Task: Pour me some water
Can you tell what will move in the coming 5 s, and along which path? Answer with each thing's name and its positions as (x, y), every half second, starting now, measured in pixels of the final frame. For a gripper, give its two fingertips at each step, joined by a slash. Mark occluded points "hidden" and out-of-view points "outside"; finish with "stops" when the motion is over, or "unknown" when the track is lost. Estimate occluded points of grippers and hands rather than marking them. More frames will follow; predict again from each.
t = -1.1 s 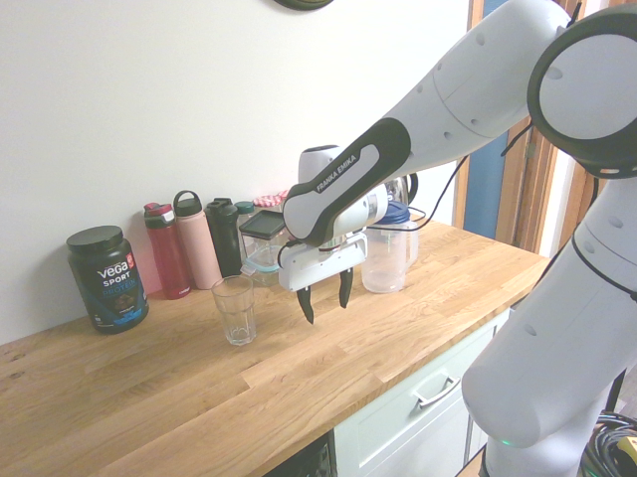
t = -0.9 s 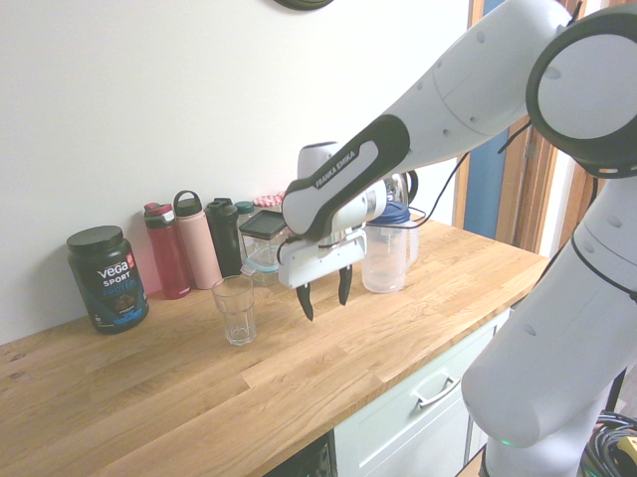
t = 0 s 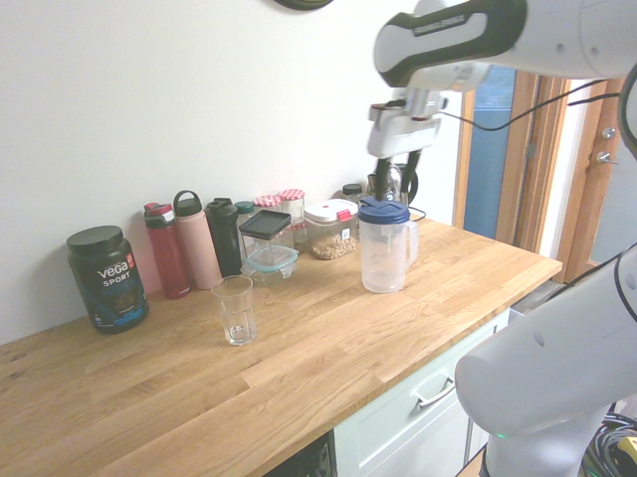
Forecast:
clear pitcher with blue lid: (385, 245) (385, 245) (385, 245) (385, 244) (384, 243) (383, 240) (363, 210) (324, 217) (303, 234) (290, 248) (281, 247)
robot gripper with black fingers: (379, 200)/(403, 193) (406, 222)/(429, 212) (400, 245)/(423, 235) (401, 244)/(419, 235) (402, 242)/(415, 235) (402, 238)/(410, 233) (386, 202)/(391, 200) (348, 201)/(353, 199) (322, 214)/(326, 210) (301, 226)/(305, 222) (290, 226)/(294, 222)

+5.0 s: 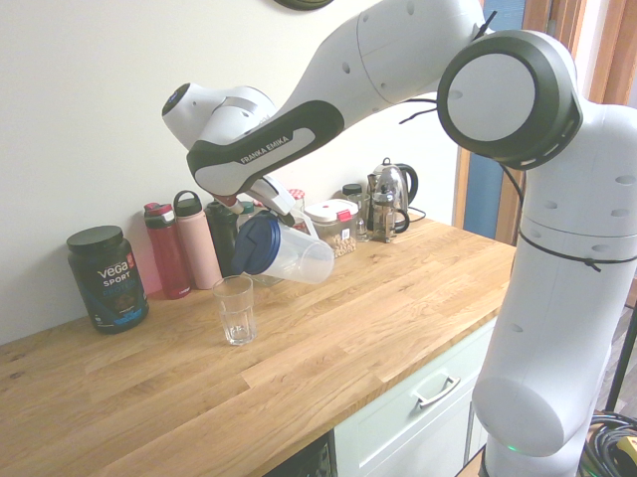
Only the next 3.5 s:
clear pitcher with blue lid: (281, 247) (293, 224) (334, 214) (362, 223) (367, 238) (371, 228) (394, 228) (389, 235)
robot gripper with black fingers: (290, 226)/(294, 222) (307, 199)/(312, 195) (357, 192)/(362, 190) (385, 203)/(389, 200) (387, 225)/(392, 223) (385, 226)/(392, 223) (402, 232)/(409, 229) (398, 236)/(405, 234)

